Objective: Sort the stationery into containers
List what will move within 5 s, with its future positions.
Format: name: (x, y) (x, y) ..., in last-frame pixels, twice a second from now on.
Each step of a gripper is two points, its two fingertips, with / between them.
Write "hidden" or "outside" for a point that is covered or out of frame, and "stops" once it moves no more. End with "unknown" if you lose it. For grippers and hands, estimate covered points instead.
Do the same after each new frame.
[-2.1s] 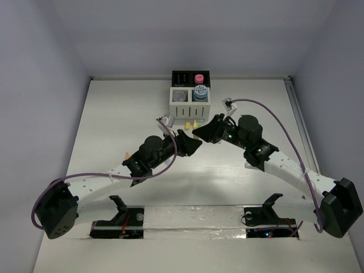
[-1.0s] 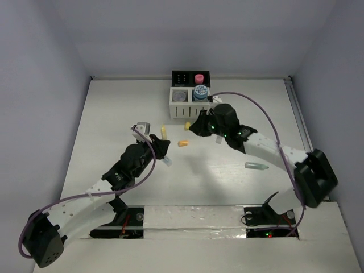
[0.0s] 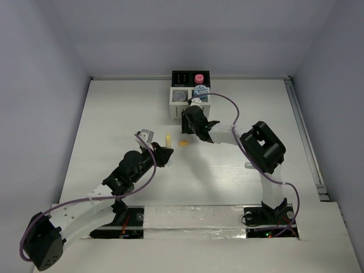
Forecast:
yellow highlighter body: (168, 144) (170, 145) (171, 145) (171, 146) (173, 147) (181, 149) (190, 148) (190, 146) (189, 145) (189, 143) (189, 141)
robot's left gripper: (170, 148)/(172, 149) (172, 149)/(173, 149) (172, 149)/(174, 150) (173, 150)/(175, 151) (173, 151)/(175, 151) (183, 155)/(185, 155) (193, 150)/(195, 151) (193, 148)/(194, 149) (191, 147)/(192, 147) (190, 146)/(192, 146) (191, 143)/(193, 143)
robot's right gripper: (183, 126)/(190, 126) (183, 126)/(188, 125) (183, 128)/(194, 127) (181, 122)/(190, 122) (187, 124)/(191, 124) (194, 122)/(198, 122) (187, 125)/(191, 125) (185, 125)/(190, 125) stops

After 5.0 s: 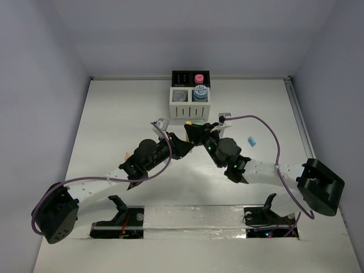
yellow highlighter cap: (188, 126) (192, 125) (196, 127) (196, 126) (192, 124) (185, 123) (182, 127) (186, 132) stops
robot's left gripper: (191, 142)/(193, 143) (192, 142)/(194, 142) (198, 141)/(199, 142) (197, 141)/(199, 142) (194, 137)/(196, 138) (184, 119)/(185, 120) (189, 143)/(190, 144) (193, 148)/(193, 149) (195, 149)/(196, 150) stops
robot's right gripper: (184, 126)/(188, 125) (187, 126)/(190, 126) (193, 127)/(196, 127) (192, 131)/(195, 132) (189, 132)/(192, 132) (190, 151)/(201, 147) (196, 137)/(203, 127) (194, 141)/(193, 127) (189, 136)/(189, 126) (188, 132)/(188, 127) (186, 131)/(186, 129)

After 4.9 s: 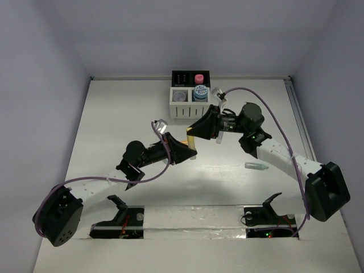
yellow highlighter body: (192, 146) (185, 139) (177, 92) (178, 70) (182, 72) (183, 76) (184, 80) (185, 84) stops
yellow highlighter cap: (190, 134) (184, 126) (179, 81) (180, 60) (183, 62) (184, 68) (185, 73) (186, 77) stops
blue highlighter body: (164, 158) hidden hidden (164, 158) (164, 158) (164, 158) (164, 158) (164, 158) (164, 158) (166, 149) (169, 142)
robot's left gripper: (196, 150)/(197, 151) (186, 142)/(194, 154) (164, 146)/(177, 152) (156, 153)/(171, 154) (156, 154)/(171, 154) (152, 145)/(168, 144) (148, 138)/(165, 137) (140, 147)/(155, 144) (138, 148)/(153, 145) (144, 152)/(157, 149) (161, 153)/(169, 152)
robot's right gripper: (187, 132)/(187, 129) (181, 122)/(182, 120) (177, 72)/(179, 71) (179, 55)/(182, 54) (180, 64)/(184, 63) (175, 61)/(189, 57) (182, 102)/(182, 102) (162, 157)/(171, 149) (157, 157)/(166, 150) (161, 152)/(164, 150) (162, 130)/(166, 128)

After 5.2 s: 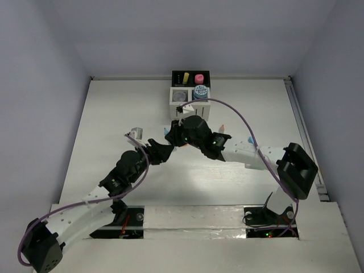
blue highlighter body: (170, 139) (169, 138) (173, 139) (176, 141) (178, 143) (178, 144) (178, 144) (178, 144) (181, 146) (187, 146) (189, 142)
blue highlighter cap: (252, 141) (252, 141) (252, 141) hidden hidden (252, 141) (252, 141) (250, 138) (235, 131) (206, 121) (193, 120)
robot's left gripper: (165, 147)/(172, 146) (171, 144)/(176, 143) (177, 144)/(178, 144) (179, 146)/(181, 147) (180, 149)/(182, 150) (180, 150)/(182, 151) (180, 150)/(182, 151) (180, 149)/(181, 150) (182, 152)/(184, 153) (191, 152)/(192, 153) (193, 145)/(194, 146)
robot's right gripper: (166, 136)/(169, 135) (166, 135)/(169, 134) (171, 135)/(175, 135) (227, 128)/(235, 132) (240, 137)/(252, 142) (244, 141)/(257, 140) (248, 142)/(259, 141) (250, 139)/(254, 139) (236, 120)/(240, 120) (200, 115)/(201, 114) (192, 116)/(192, 114)

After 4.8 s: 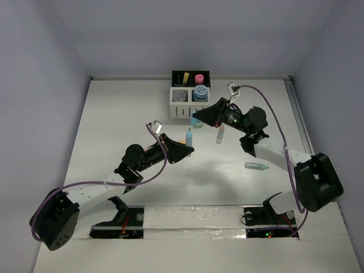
blue highlighter body: (189, 142) (189, 141) (188, 141) (187, 142) (188, 144) (188, 144) (189, 143) (191, 146) (192, 150) (189, 150) (189, 146)
blue highlighter cap: (194, 119) (192, 121) (189, 124) (187, 127) (187, 129) (188, 129) (190, 130) (193, 133) (193, 138) (192, 138) (192, 133)
robot's left gripper: (193, 147)/(193, 148) (193, 145)/(194, 145) (193, 145)/(194, 146) (191, 146)/(192, 147) (192, 148)/(193, 149) (192, 148)/(192, 149) (192, 146)/(193, 147) (195, 149)/(196, 150) (195, 154)/(196, 155) stops
robot's right gripper: (193, 113)/(193, 113) (191, 117)/(190, 116) (188, 121)/(187, 121) (186, 124)/(184, 125) (185, 127)/(184, 127) (187, 126)/(186, 126) (189, 128)/(187, 127) (191, 133)/(190, 131) (189, 139)/(190, 138) (190, 139)/(190, 137) (191, 135)/(191, 134)

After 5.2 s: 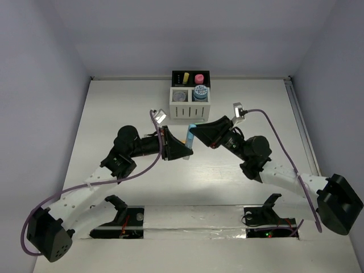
blue highlighter body: (189, 145) (182, 108) (178, 79) (180, 68) (180, 77) (178, 83) stops
blue highlighter cap: (192, 131) (184, 95) (179, 67) (181, 57) (180, 68) (177, 77) stops
salmon-orange highlighter body: hidden hidden (129, 163) (129, 163) (129, 163) (129, 163) (129, 163) (129, 163) hidden hidden (136, 143)
robot's left gripper: (192, 149)/(192, 150) (170, 136)/(181, 145) (145, 134)/(162, 140) (134, 133)/(153, 137) (132, 133)/(152, 136) (127, 134)/(147, 135) (100, 123)/(119, 121) (96, 127)/(115, 125) (96, 127)/(116, 126) (97, 127)/(117, 126) (124, 128)/(142, 131)
robot's right gripper: (188, 131)/(189, 129) (167, 100)/(168, 99) (177, 63)/(180, 63) (179, 54)/(182, 54) (174, 67)/(186, 65) (176, 71)/(187, 66) (135, 158)/(144, 149) (121, 162)/(132, 152) (127, 160)/(132, 154) (129, 160)/(132, 157) (149, 117)/(152, 115)

